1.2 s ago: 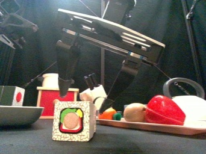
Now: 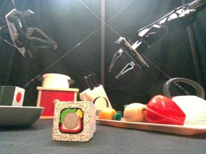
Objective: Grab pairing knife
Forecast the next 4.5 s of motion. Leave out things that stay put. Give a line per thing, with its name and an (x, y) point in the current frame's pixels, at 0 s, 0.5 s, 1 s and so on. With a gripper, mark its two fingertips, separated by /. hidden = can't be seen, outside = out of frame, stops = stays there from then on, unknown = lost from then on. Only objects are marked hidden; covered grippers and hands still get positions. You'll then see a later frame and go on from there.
left gripper: (57, 45)/(55, 49) (67, 46)/(66, 50) (77, 43)/(76, 48) (84, 50)/(82, 54) (80, 56)/(77, 60) (80, 65)/(76, 68) (83, 74)/(80, 78) (86, 78)/(83, 81) (90, 81)/(86, 83) (93, 84)/(89, 86)
right gripper: (109, 71)/(117, 78) (113, 79)/(115, 80) (111, 83)/(113, 84) (110, 82)/(111, 83) (110, 84)/(111, 85) (110, 86)/(111, 87) (110, 89)/(112, 90) stops

